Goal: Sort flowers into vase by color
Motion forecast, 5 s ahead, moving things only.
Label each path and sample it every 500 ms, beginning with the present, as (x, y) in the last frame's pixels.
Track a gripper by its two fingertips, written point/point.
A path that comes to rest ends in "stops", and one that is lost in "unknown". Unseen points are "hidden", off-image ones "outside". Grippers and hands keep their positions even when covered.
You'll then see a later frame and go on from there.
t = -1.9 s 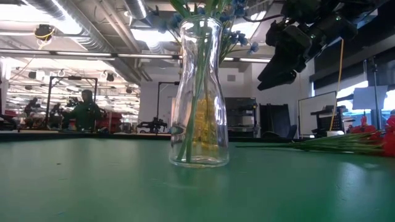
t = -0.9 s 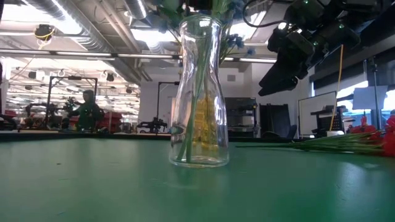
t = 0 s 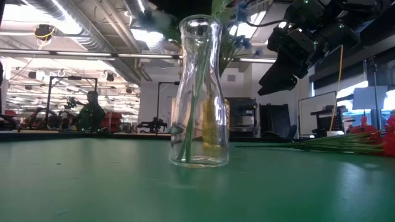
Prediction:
blue flower bunch: (217, 50) (226, 50) (226, 50) (226, 50) (226, 51) (227, 50) (228, 50) (228, 50) (228, 50) (228, 50) (215, 48)
robot's left gripper: (223, 31)/(223, 31) (220, 34)/(222, 34) (221, 14)/(229, 13) outside outside (141, 9)/outside (136, 42)/(139, 28) (136, 44)/(140, 30) (137, 47)/(142, 34) (147, 62)/(151, 51) (151, 64)/(154, 56)
robot's right gripper: (260, 83)/(259, 93) (258, 81)/(258, 91) (258, 81)/(258, 91) (259, 82)/(258, 92) (259, 90)/(259, 100) (242, 97)/(243, 104) (253, 83)/(253, 91) (260, 71)/(259, 80) (258, 93)/(264, 100) (234, 110)/(241, 114) (218, 100)/(224, 107)

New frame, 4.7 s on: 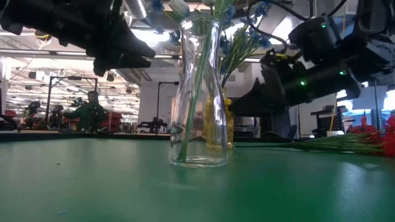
yellow glass vase: (219, 120) (200, 120) stops
blue flower bunch: (228, 50) (206, 47) (201, 48) (196, 48) (191, 49) stops
robot's left gripper: (150, 64)/(154, 55) (151, 63)/(154, 57) (150, 64)/(153, 58) (150, 65)/(153, 58) (149, 68)/(152, 62) stops
robot's right gripper: (229, 109)/(235, 114) (210, 106)/(217, 112) (206, 119)/(217, 122) (219, 135)/(226, 136) (283, 105)/(279, 111) (382, 75)/(352, 98) outside outside (337, 140)/(322, 134) (340, 119)/(326, 114) (326, 125)/(320, 120)

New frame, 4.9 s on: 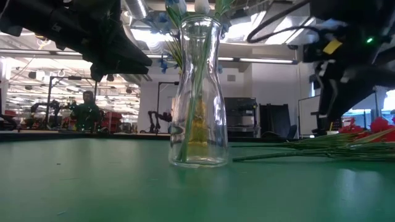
red flower bunch: (330, 141) (330, 141) (325, 117) (319, 88) (314, 59) (308, 58) (308, 60) (317, 64) (319, 53) (298, 20) (294, 8)
robot's left gripper: (148, 71)/(151, 64) (148, 70)/(150, 64) (154, 53)/(156, 43) (162, 25)/(163, 13) outside outside outside outside outside outside outside
robot's right gripper: (330, 120)/(323, 114) (322, 140)/(318, 135) (323, 146)/(321, 143) (309, 122)/(308, 121) (298, 58)/(298, 58) (289, 34)/(289, 34) (287, 62)/(287, 62) (303, 66)/(303, 66) (310, 59)/(310, 59) (280, 13)/(280, 13) (288, 7)/(288, 7)

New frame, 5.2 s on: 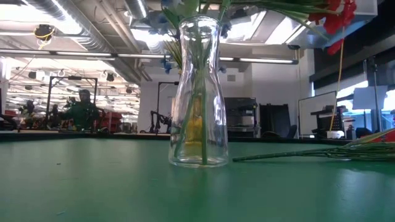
red flower bunch: (299, 9) (312, 39) (325, 53) (329, 23) (315, 10) (302, 7) (288, 4) (278, 7) stops
robot's right gripper: (289, 7)/(288, 7) (287, 24)/(287, 25) (308, 63)/(308, 63) (313, 16)/(313, 17) outside outside outside outside stops

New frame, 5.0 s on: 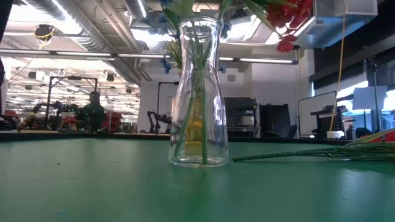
red flower bunch: (276, 7) (267, 4) hidden hidden hidden hidden hidden hidden hidden hidden hidden

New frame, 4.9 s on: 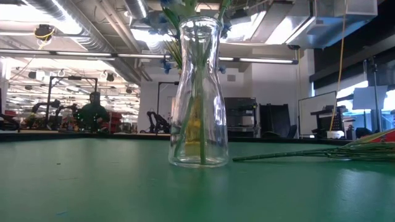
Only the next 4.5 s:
red flower bunch: hidden (210, 9) (209, 26) (207, 39) (204, 47) (202, 52) stops
red flower bunch with thick stem: (352, 150) (352, 150) (352, 150) (352, 150) (352, 150) (352, 150) (352, 150) (352, 150) (351, 149) (349, 134)
robot's right gripper: outside outside outside outside outside/(256, 6) (317, 23)/(294, 46) (377, 95)/(344, 106) outside/(365, 138) outside/(380, 159) outside/(394, 157)

